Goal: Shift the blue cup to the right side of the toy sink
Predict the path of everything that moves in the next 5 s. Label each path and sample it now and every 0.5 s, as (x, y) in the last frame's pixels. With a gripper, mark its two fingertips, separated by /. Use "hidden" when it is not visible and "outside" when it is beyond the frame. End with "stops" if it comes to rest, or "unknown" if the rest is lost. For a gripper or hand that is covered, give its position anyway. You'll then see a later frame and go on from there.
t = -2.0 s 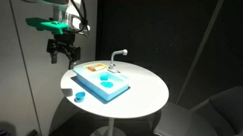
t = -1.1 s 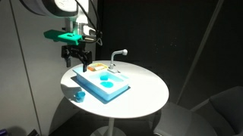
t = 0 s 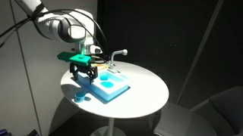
blue cup: (80, 97) (80, 97) (80, 97) (80, 97) (80, 97) (80, 96) (79, 96) (77, 95) (73, 92) (68, 87) (66, 79)
gripper: (91, 84)/(77, 81) (89, 87)/(75, 84) (88, 92)/(74, 88) (88, 97)/(74, 93) (86, 100)/(73, 96) (85, 101)/(73, 99) (83, 102)/(75, 100) (82, 100)/(74, 98) (76, 97)/(68, 95) (71, 92)/(63, 90) (67, 84)/(59, 82)

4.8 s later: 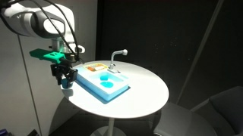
blue cup: (66, 83) (65, 75) (71, 72) (77, 72) (85, 77) (95, 82) (106, 84) (119, 83) (130, 84) (135, 88) (135, 90)
gripper: (68, 88)/(60, 85) (67, 79)/(59, 77) (72, 76)/(65, 73) (78, 78)/(71, 73) (85, 83)/(79, 78) (94, 88)/(88, 81) (105, 91)/(99, 83) (120, 89)/(113, 82) (132, 91)/(125, 85) (137, 94)/(130, 88) (137, 95)/(130, 90)

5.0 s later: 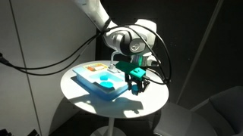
blue cup: (135, 90) (134, 94) (133, 97) (132, 97) (131, 100) stops
gripper: (137, 95)/(130, 90) (135, 100)/(128, 95) (136, 102)/(128, 97) (135, 101)/(127, 97) (133, 105)/(126, 100) (137, 106)/(125, 99) (135, 105)/(123, 98) (134, 98)/(121, 92) (126, 90)/(114, 84) (110, 86)/(98, 80) (89, 86)/(78, 79)

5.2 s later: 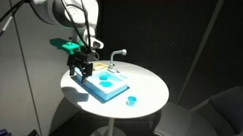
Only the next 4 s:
gripper: (83, 84)/(72, 77) (76, 75)/(66, 68) (85, 65)/(72, 62) (96, 62)/(80, 59) (94, 63)/(81, 58) (89, 64)/(79, 58) stops

